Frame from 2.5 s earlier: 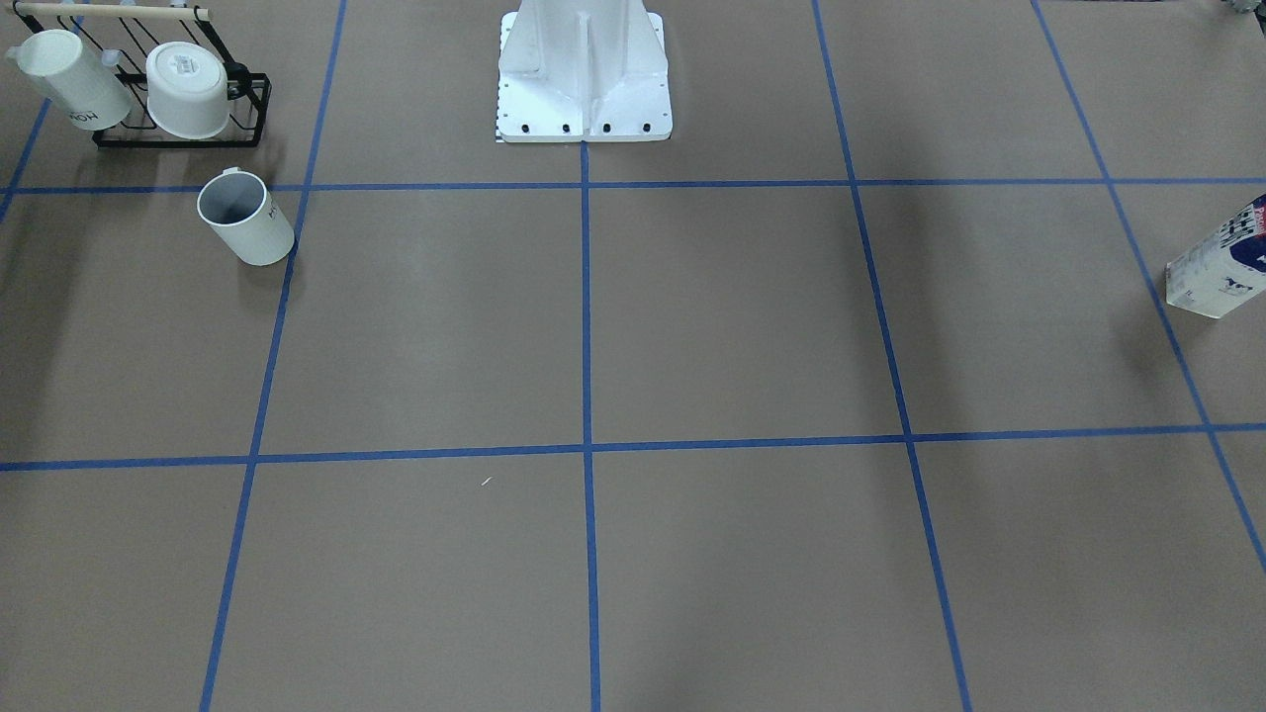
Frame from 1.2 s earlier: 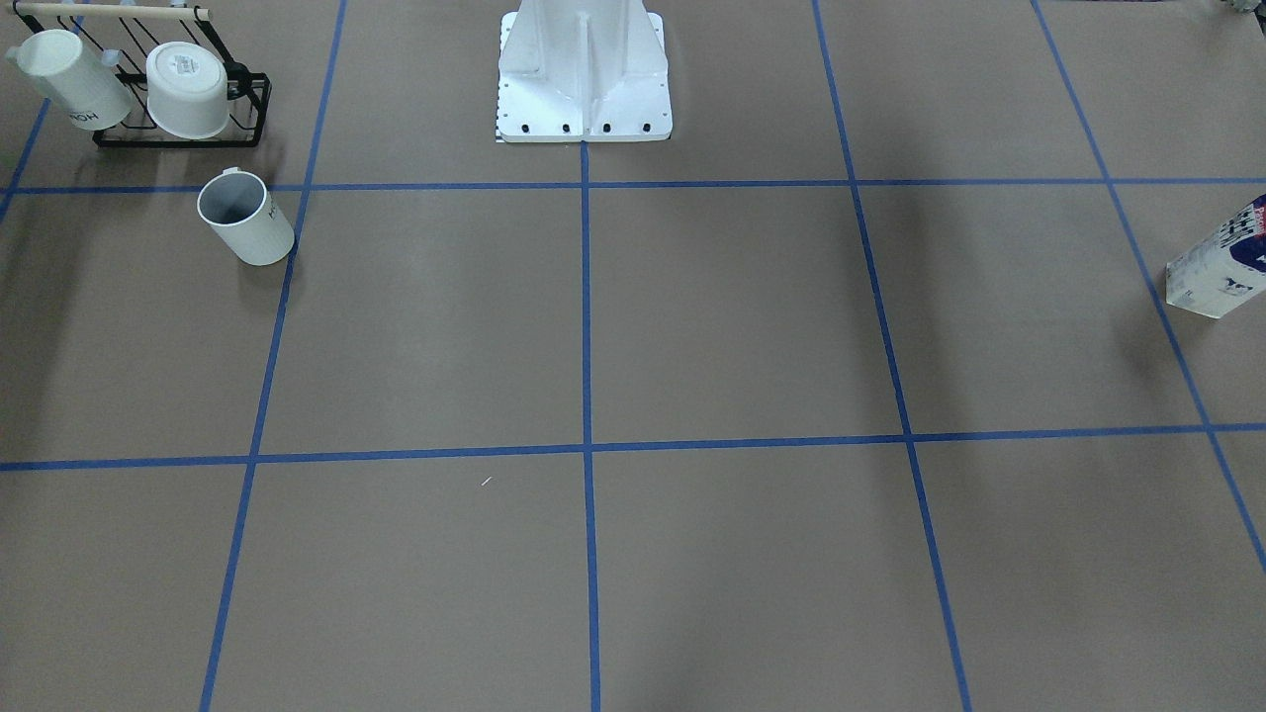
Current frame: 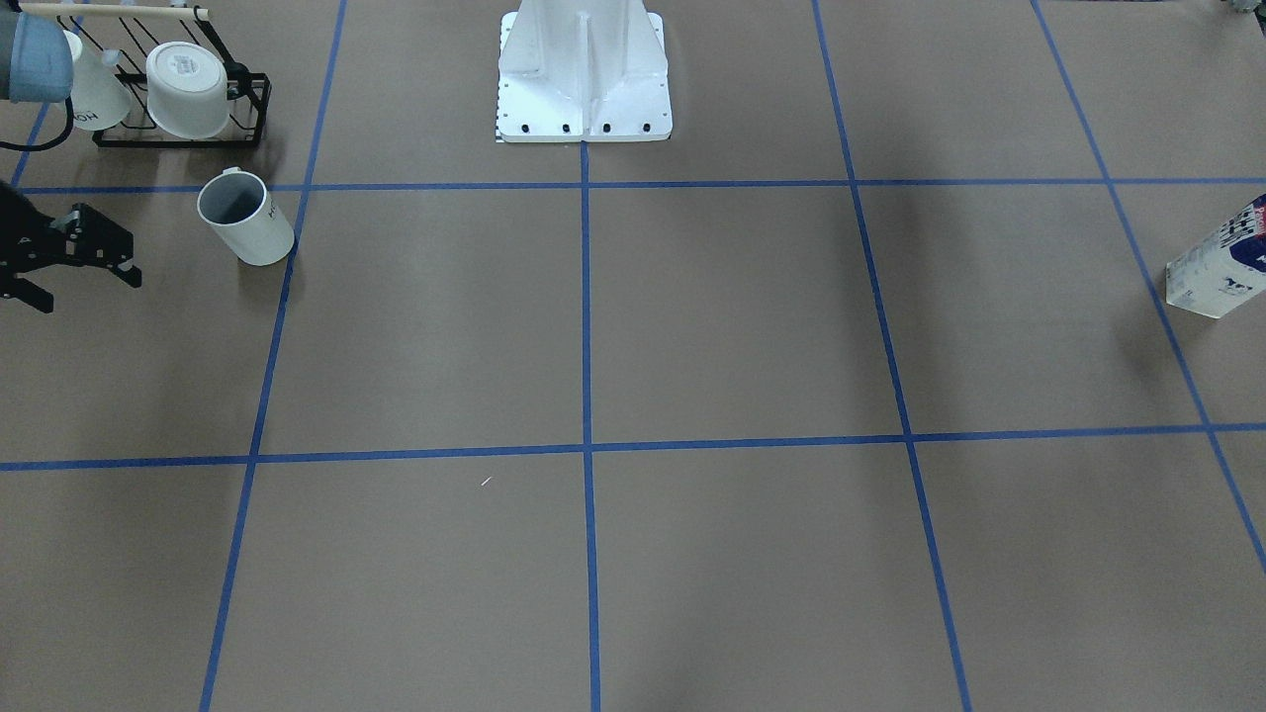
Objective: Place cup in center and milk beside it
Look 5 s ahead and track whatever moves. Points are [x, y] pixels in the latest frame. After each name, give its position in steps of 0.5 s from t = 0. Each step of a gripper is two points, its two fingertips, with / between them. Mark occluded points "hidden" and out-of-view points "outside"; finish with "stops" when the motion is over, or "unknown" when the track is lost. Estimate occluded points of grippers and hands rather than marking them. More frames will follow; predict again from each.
white mug with dark interior: [247, 218] [247, 218] [247, 218] [246, 221] [245, 227] [244, 235] [310, 321] [382, 403] [545, 421] [553, 426] [557, 430]
left gripper: [139, 283]/[50, 309] [207, 241]/[131, 274] [235, 213]/[169, 250] [229, 209]/[176, 241] [216, 218]/[181, 240] [205, 229]/[187, 241] [275, 314]/[256, 327] [354, 395]/[334, 408] [536, 411]/[514, 421] [552, 417]/[506, 431] [563, 422]/[490, 441]

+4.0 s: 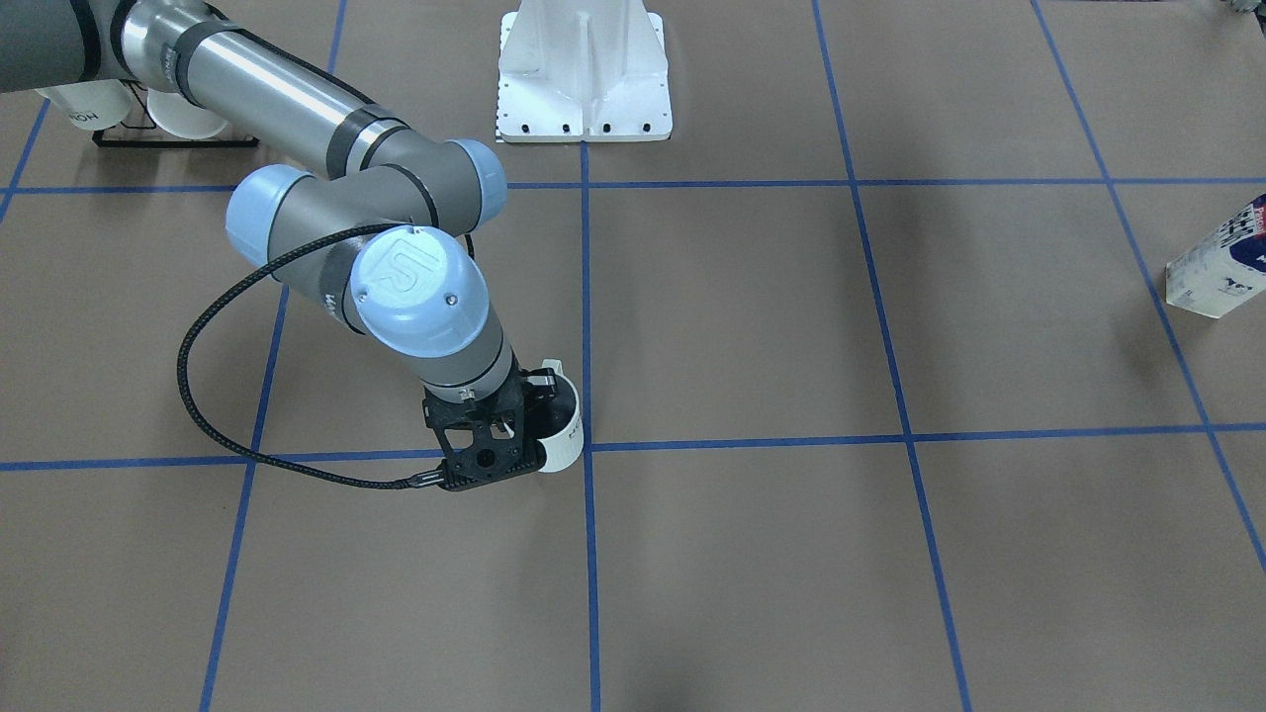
left gripper: [542, 411]/[520, 421] [553, 417]/[505, 431] [563, 422]/[490, 441] [419, 425]/[329, 442] [233, 428]/[130, 441] [133, 409]/[27, 421] [103, 382]/[10, 394] [76, 366]/[5, 378] [50, 351]/[0, 362] [47, 345]/[0, 357] [45, 339]/[0, 353]

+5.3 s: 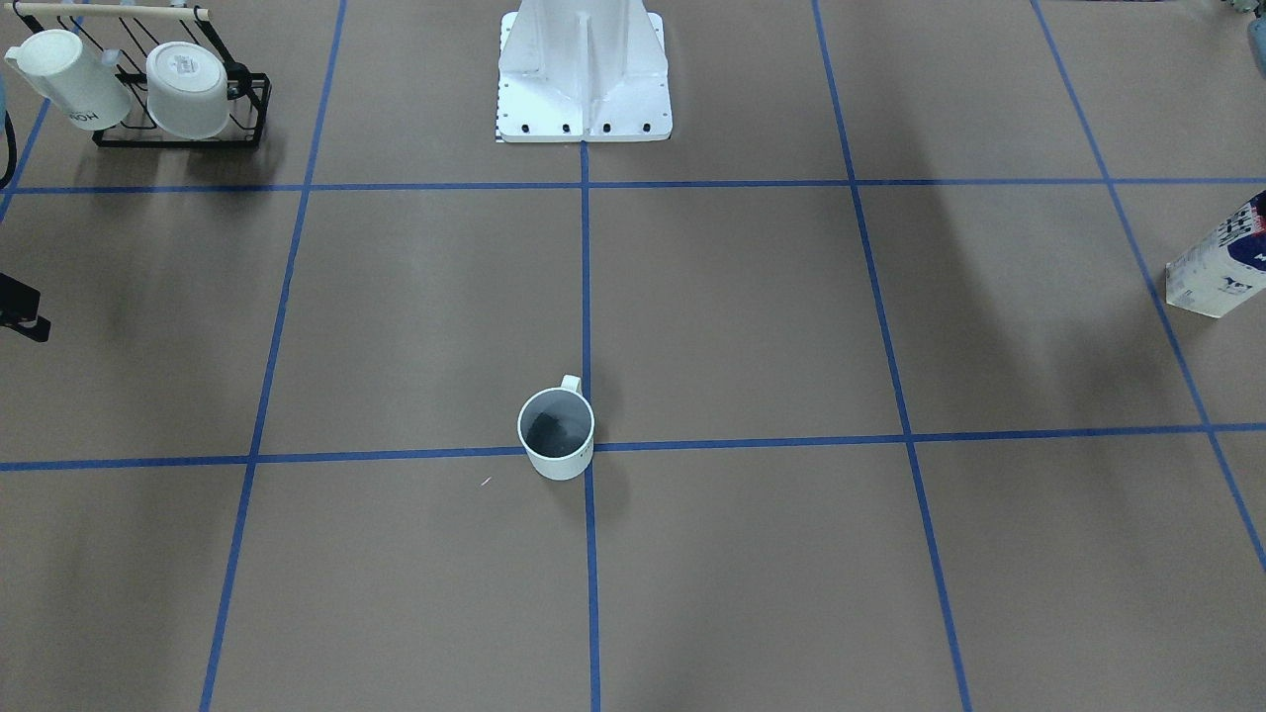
blue and white milk carton: [1227, 263] [1234, 273] [1242, 284] [1215, 313] [1110, 349] [939, 367] [768, 384] [653, 397] [642, 400] stops
right gripper: outside outside outside outside [1136, 300]/[1179, 312] [948, 329]/[992, 340] [760, 357]/[805, 368] [631, 378]/[682, 388] [607, 383]/[675, 395] [646, 364]/[727, 378] [774, 313]/[864, 325]

